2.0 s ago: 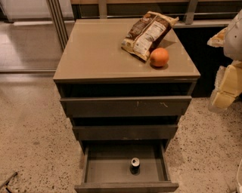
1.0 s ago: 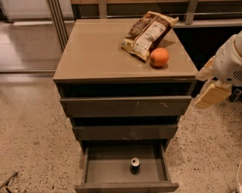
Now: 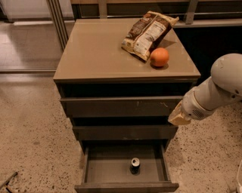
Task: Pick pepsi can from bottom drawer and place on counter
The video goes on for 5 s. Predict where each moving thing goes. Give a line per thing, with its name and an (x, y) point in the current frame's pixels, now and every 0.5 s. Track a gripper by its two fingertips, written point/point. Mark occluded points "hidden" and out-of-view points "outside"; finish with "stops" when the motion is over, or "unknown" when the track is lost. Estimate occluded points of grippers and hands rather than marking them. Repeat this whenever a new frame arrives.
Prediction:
robot gripper: (169, 121)/(170, 117) (169, 122)/(170, 118) (168, 135)/(169, 131) (168, 150)/(168, 146) (167, 156)/(168, 153) (165, 160)/(165, 157) (161, 162)/(161, 159) (152, 163)/(152, 160) (146, 164)/(146, 161) (144, 170)/(144, 156) (142, 167)/(142, 160)

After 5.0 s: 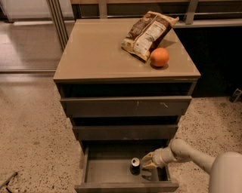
robot gripper: (142, 167)/(142, 160) (143, 167)/(143, 159) (143, 164)/(143, 161) (142, 164)/(142, 161) (141, 164)/(141, 162) (142, 172)/(142, 155) (145, 179)/(145, 148) (143, 178)/(143, 147) (138, 176)/(140, 148) (136, 176)/(138, 150) (135, 174)/(137, 153)

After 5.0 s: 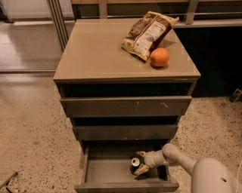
blue pepsi can: (135, 166) (135, 164) (134, 164) (134, 163) (132, 159) (131, 152) (131, 150) (131, 145) (127, 137) (126, 129) (129, 124)
robot gripper: (135, 174)/(137, 153) (134, 170)/(136, 155) (134, 170)/(136, 156) (134, 169)/(135, 155) (132, 165)/(133, 151) (131, 159)/(132, 143) (131, 156)/(132, 141) (130, 152)/(133, 136) (127, 144)/(130, 126) (125, 137)/(129, 118) (127, 131)/(133, 113)

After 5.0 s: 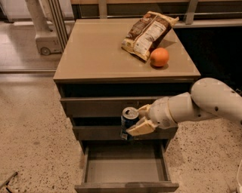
blue pepsi can: (129, 124) (138, 91) (140, 74) (137, 65) (135, 55) (128, 49) (125, 47) (124, 51) (124, 56) stops
robot gripper: (127, 131)/(133, 113) (136, 99)/(143, 80) (137, 81)/(145, 64) (135, 71)/(142, 55) (132, 61)/(138, 46) (125, 54)/(131, 40) (122, 52)/(127, 39) (121, 56)/(126, 43) (121, 60)/(126, 47) (120, 62)/(125, 48) (120, 62)/(125, 48)

